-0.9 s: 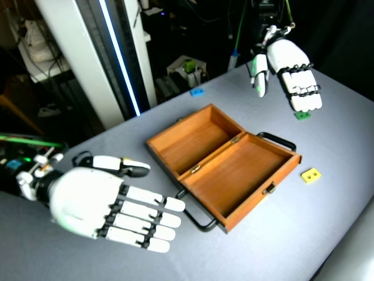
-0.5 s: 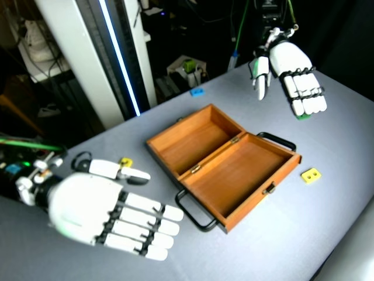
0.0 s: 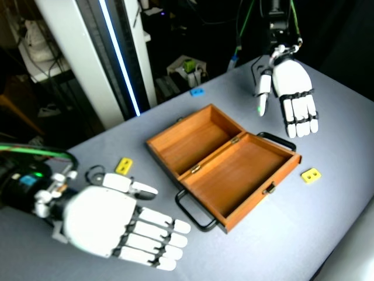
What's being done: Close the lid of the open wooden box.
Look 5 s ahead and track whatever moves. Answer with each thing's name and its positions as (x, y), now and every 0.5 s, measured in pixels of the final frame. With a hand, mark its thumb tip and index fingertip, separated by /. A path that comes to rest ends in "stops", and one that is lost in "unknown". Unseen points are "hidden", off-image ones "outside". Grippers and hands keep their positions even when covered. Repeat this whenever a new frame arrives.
wooden box with hinged lid: (221, 164) (220, 164) (220, 164) (218, 161) (211, 149) (205, 136) (201, 128) (197, 125) (195, 124) (194, 124) (193, 129)
left robot hand: (157, 193)/(189, 229) (163, 194)/(194, 228) (164, 193)/(194, 227) (164, 190)/(196, 223) (165, 177)/(201, 208) (162, 155)/(201, 185) (153, 142)/(192, 169) (149, 138)/(189, 164) (146, 137)/(187, 161) (144, 136)/(186, 158) (141, 144)/(183, 164)
right robot hand: (261, 115)/(292, 137) (253, 124)/(285, 148) (252, 127)/(283, 149) (250, 125)/(283, 146) (249, 115)/(283, 136) (247, 102)/(280, 125) (246, 92)/(276, 119) (245, 93)/(275, 118) (243, 95)/(272, 116) stops

